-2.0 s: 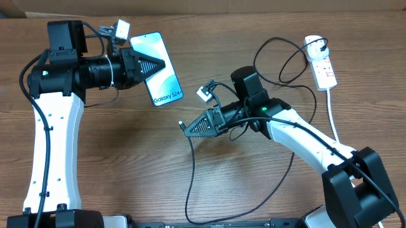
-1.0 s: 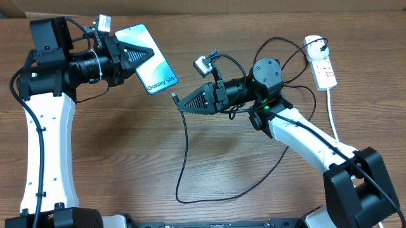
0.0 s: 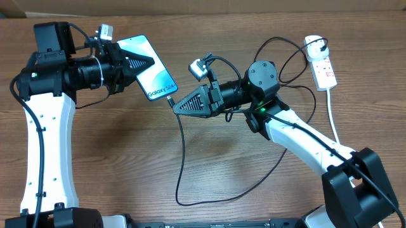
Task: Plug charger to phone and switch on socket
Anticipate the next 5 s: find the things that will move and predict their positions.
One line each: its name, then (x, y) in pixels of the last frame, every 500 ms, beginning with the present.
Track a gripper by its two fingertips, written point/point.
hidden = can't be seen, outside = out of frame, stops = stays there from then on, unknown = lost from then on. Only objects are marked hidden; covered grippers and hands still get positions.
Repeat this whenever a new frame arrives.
blue Galaxy smartphone: (147, 68) (147, 68) (148, 70) (148, 71) (149, 74) (149, 75) (148, 74) (148, 76) (149, 80) (149, 76) (148, 74)
black charger cable plug: (171, 101) (168, 104) (168, 104) (168, 105) (168, 108) (168, 109) (167, 109) (167, 110) (167, 115) (167, 111) (167, 110)
robot's left gripper: (152, 63)/(152, 63) (152, 63)/(152, 63) (153, 65)/(153, 65) (154, 67)/(154, 66) (155, 70)/(155, 70) (155, 70)/(155, 70) (155, 70)/(155, 70) (154, 72)/(154, 72) (155, 76)/(155, 75) (154, 71)/(154, 71) (154, 70)/(154, 70)

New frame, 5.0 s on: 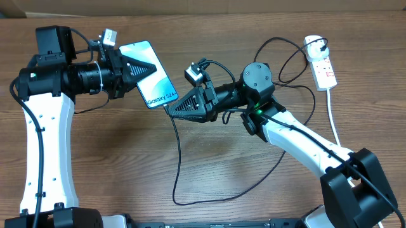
blue Galaxy smartphone: (148, 74) (148, 73) (149, 74) (150, 75) (151, 78) (152, 82) (152, 84) (148, 82) (143, 80) (168, 81) (191, 87)
black charger cable plug: (167, 110) (167, 109) (167, 109) (168, 111) (169, 113) (169, 116) (169, 118) (167, 116) (161, 112) (177, 113) (196, 116)
robot's left gripper: (154, 70)/(154, 70) (154, 69)/(154, 69) (155, 69)/(155, 69) (156, 70)/(156, 70) (157, 74)/(157, 74) (158, 78)/(158, 78) (159, 81)/(159, 81) (156, 76)/(156, 76) (138, 77)/(138, 77) (170, 79)/(170, 79) (200, 80)/(200, 80)
robot's right gripper: (171, 111)/(171, 113) (171, 112)/(171, 113) (171, 111)/(171, 112) (171, 111)/(171, 111) (172, 113)/(172, 113) (172, 116)/(172, 116) (172, 118)/(172, 118) (171, 104)/(172, 112) (177, 102)/(190, 117) (196, 98)/(215, 107) (221, 94)/(241, 102)

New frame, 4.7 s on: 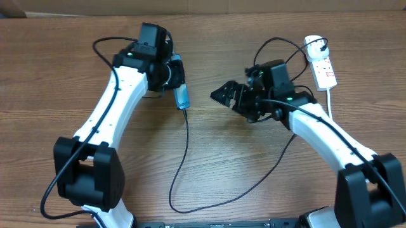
blue Galaxy smartphone: (180, 82) (202, 90) (209, 94) (208, 94) (209, 96) (207, 96) (205, 97) (202, 97) (197, 97) (194, 97) (190, 96)
black charger cable plug: (185, 113) (206, 118) (213, 121) (213, 122) (213, 123) (211, 122) (209, 122) (205, 122) (200, 122) (196, 122) (192, 121)
robot's left gripper: (182, 80)/(182, 80) (208, 89)/(208, 88) (212, 94)/(212, 94) (209, 94)/(210, 94) (210, 94)/(210, 94) (204, 94)/(207, 93) (202, 94)/(206, 93) (198, 95)/(204, 94) (190, 95)/(197, 93) (188, 94)/(195, 93) (183, 93)/(192, 92)
robot's right gripper: (214, 97)/(234, 106) (221, 95)/(241, 102) stops

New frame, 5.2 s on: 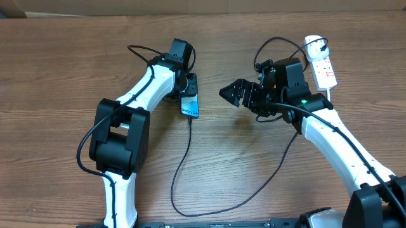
blue Galaxy smartphone: (189, 96) (187, 96) (186, 96) (185, 96) (184, 96) (183, 96) (182, 96) stops
black charger cable plug: (190, 121) (187, 121) (186, 121) (185, 121) (184, 121) (183, 121) (183, 121) stops
robot's left gripper: (183, 93)/(192, 92) (180, 93)/(191, 92) (177, 94)/(191, 92) (175, 94)/(191, 93) (174, 94)/(190, 93) (172, 93)/(189, 92) (171, 93)/(189, 92) (169, 93)/(187, 92) (166, 93)/(187, 93) (166, 93)/(186, 93) (170, 92)/(190, 91)

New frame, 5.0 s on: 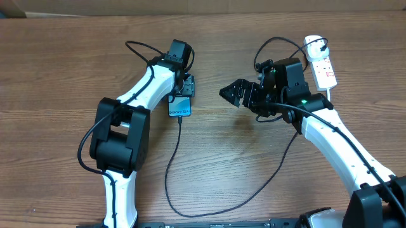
robot's left gripper: (170, 92)/(190, 91) (173, 84)/(199, 82) (174, 72)/(210, 73) (161, 105)/(200, 108) (147, 139)/(188, 143) (161, 139)/(199, 143) (168, 132)/(205, 136) stops
robot's right gripper: (222, 94)/(243, 102) (223, 94)/(244, 102) (230, 100)/(253, 110) (296, 60)/(328, 76) (338, 62)/(368, 81) (370, 33)/(401, 52) (342, 58)/(371, 69) (333, 62)/(360, 73) (331, 60)/(357, 71) (329, 59)/(355, 71) (328, 62)/(353, 73)

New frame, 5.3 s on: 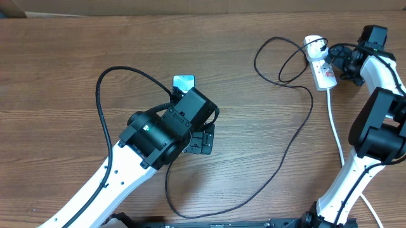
robot's right gripper: (330, 59)/(353, 74) (330, 59)/(351, 75) (329, 60)/(350, 77) (328, 61)/(349, 77) (327, 61)/(348, 78) (325, 63)/(346, 80) (354, 45)/(380, 65) (371, 75)/outside (333, 123)/(364, 144) (334, 118)/(366, 137) (295, 132)/(331, 123)

